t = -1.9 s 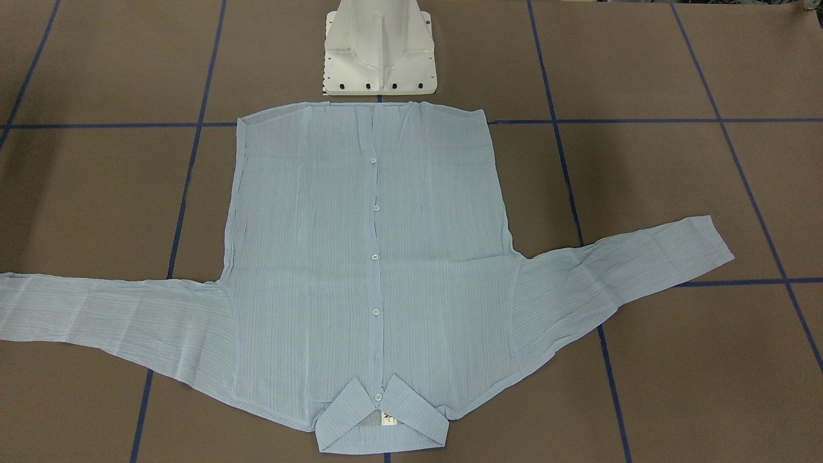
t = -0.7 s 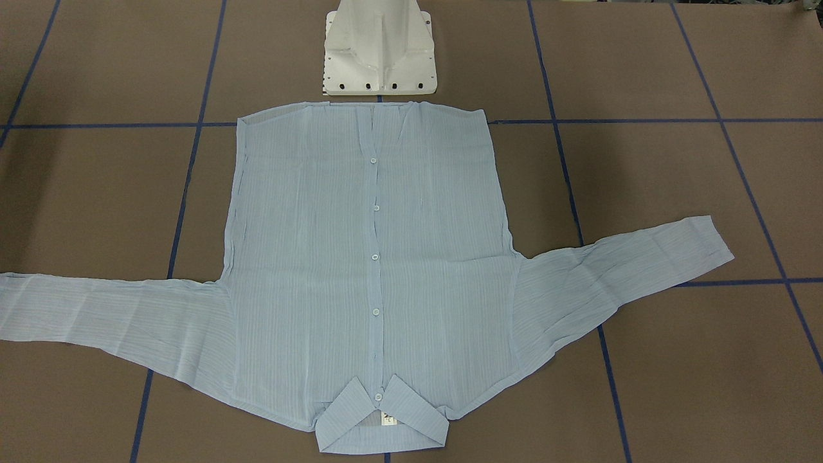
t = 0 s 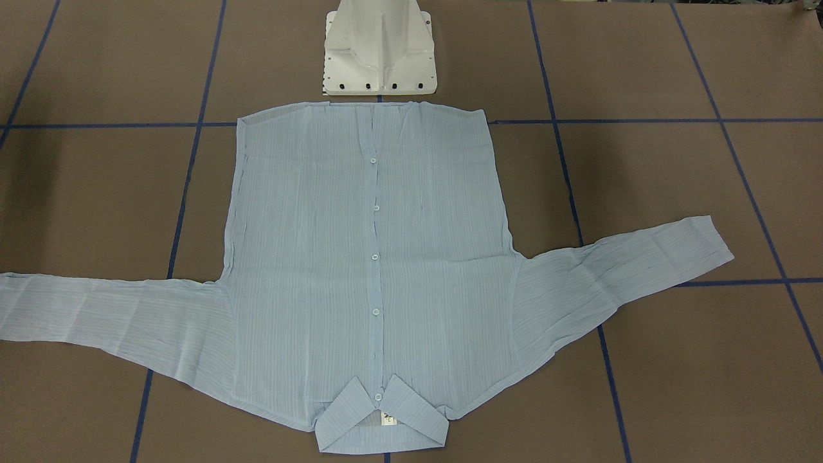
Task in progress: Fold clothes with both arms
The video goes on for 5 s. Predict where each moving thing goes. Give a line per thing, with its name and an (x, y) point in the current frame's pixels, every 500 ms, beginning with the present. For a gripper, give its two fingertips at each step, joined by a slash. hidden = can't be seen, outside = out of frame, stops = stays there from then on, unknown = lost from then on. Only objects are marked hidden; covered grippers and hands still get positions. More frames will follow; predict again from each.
robot's right gripper: outside outside outside outside (4, 291)/outside (3, 290)/outside outside outside outside outside outside

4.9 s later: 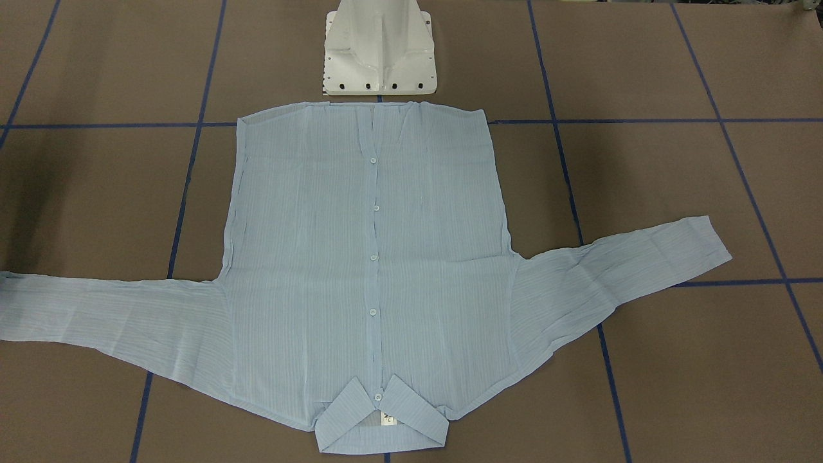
light blue button-up shirt: (366, 278) (366, 278) (366, 278) (367, 278) (367, 278) (375, 277) (392, 275) (401, 273) stops
robot's right gripper: outside outside outside outside outside (72, 314)/(71, 314) (230, 292)/(230, 292) (350, 278)/(349, 278) (403, 280)/(403, 280) (431, 290)/(430, 290) (481, 267)/(440, 281)

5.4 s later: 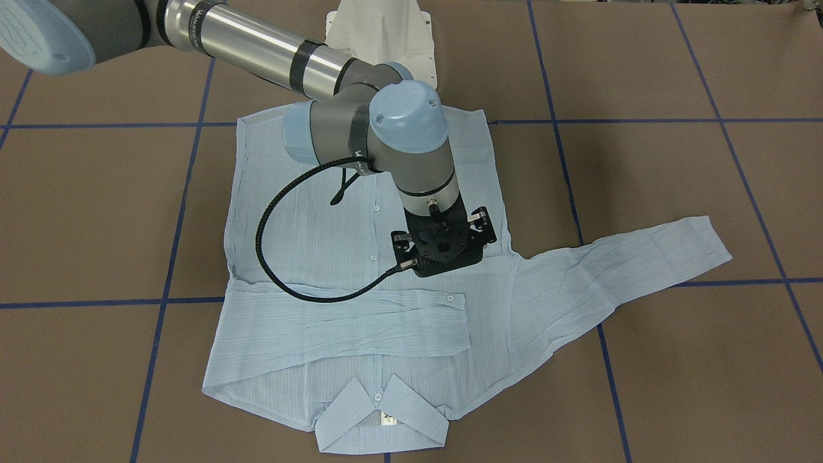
robot's left gripper: outside (796, 224)/(758, 225) (743, 222)/(713, 228) (724, 226)/(699, 233) (723, 227)/(702, 234) (719, 224)/(700, 230) (715, 222)/(697, 228) (712, 223)/(699, 227) (708, 225)/(701, 227) (707, 225)/(703, 226) (699, 223)/(698, 224)
robot's right gripper: (475, 258)/(423, 272) (392, 257)/(338, 265) (297, 246)/(242, 254) (279, 244)/(223, 251) stops

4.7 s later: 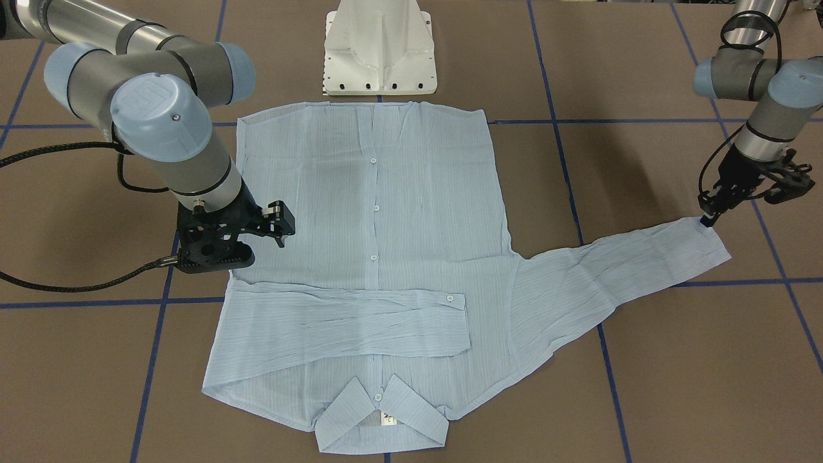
light blue button-up shirt: (403, 273) (402, 273) (395, 274) (386, 275) (378, 275) (375, 275) stops
robot's left gripper: (704, 225)/(704, 225) (690, 219)/(690, 219) (656, 226)/(655, 226) (603, 239)/(603, 239) (504, 226)/(503, 226) (388, 231)/(387, 231) (355, 235)/(354, 236) (309, 242)/(309, 242) (290, 212)/(271, 219) (313, 201)/(272, 209) (360, 174)/(316, 179)
robot's right gripper: (280, 243)/(224, 250) (275, 244)/(219, 251) (235, 248)/(179, 254) (176, 250)/(118, 257) (126, 248)/(67, 255) (115, 247)/(56, 254) (114, 247)/(55, 255) (113, 248)/(54, 255) (114, 247)/(55, 254) (122, 243)/(65, 251) (166, 232)/(116, 240)

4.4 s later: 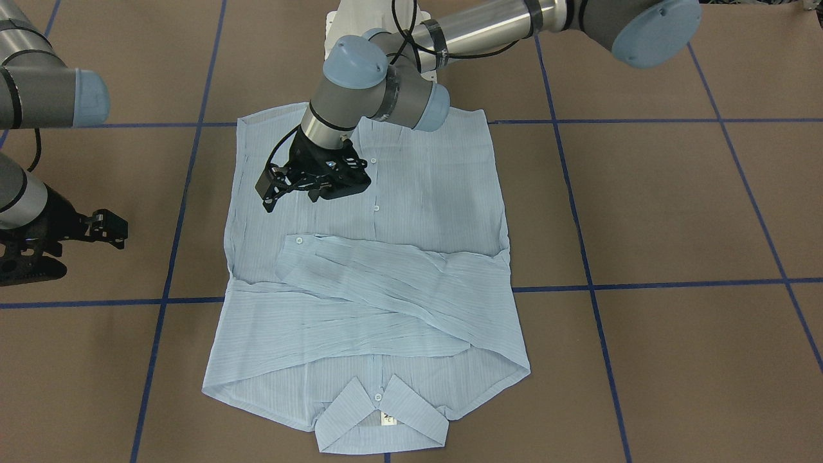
robot's left gripper: (309, 201)/(268, 210) (352, 179)/(308, 184) (401, 158)/(358, 159) (421, 152)/(379, 154) (428, 151)/(387, 153) (430, 151)/(388, 152) (430, 149)/(389, 151) (433, 150)/(392, 152) stops
robot's right gripper: (120, 244)/(62, 252) (160, 235)/(109, 242) (198, 193)/(154, 200) (244, 152)/(203, 155) (262, 134)/(223, 137) (260, 131)/(225, 133) (258, 131)/(227, 132) (254, 130)/(232, 131) (249, 129)/(240, 130) stops

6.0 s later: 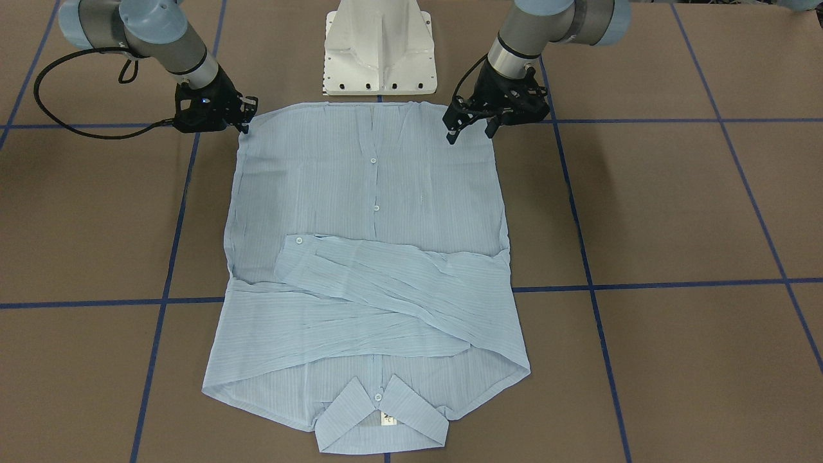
robot's left gripper: (485, 138)/(449, 143) (497, 126)/(465, 131) (498, 123)/(468, 130) (489, 124)/(467, 129) (488, 124)/(469, 129) (489, 125)/(471, 130) (486, 125)/(473, 129) (479, 126)/(478, 127) (477, 124)/(477, 124) (481, 130)/(481, 130) (493, 143)/(493, 143)

